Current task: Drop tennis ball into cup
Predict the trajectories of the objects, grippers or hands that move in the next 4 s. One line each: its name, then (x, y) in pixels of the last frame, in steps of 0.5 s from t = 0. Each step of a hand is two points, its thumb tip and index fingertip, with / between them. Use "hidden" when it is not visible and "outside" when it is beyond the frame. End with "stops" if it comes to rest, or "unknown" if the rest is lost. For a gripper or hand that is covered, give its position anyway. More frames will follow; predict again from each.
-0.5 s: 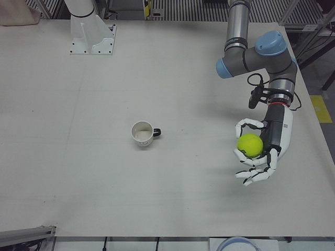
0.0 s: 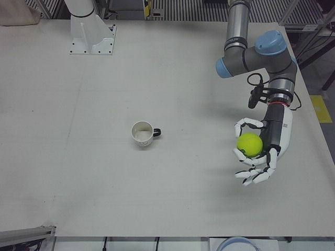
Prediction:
yellow tennis ball: (250, 145) (221, 132) (192, 119) (173, 117) (158, 119) (143, 121) (142, 121) (142, 124) (142, 132)
white five-fingered robot hand: (238, 136)/(234, 150) (211, 123)/(206, 135) (185, 110)/(178, 121) (167, 108)/(157, 123) (152, 110)/(140, 131) (138, 112)/(123, 140) (136, 112)/(125, 145) (136, 112)/(127, 147) (136, 111)/(128, 147)

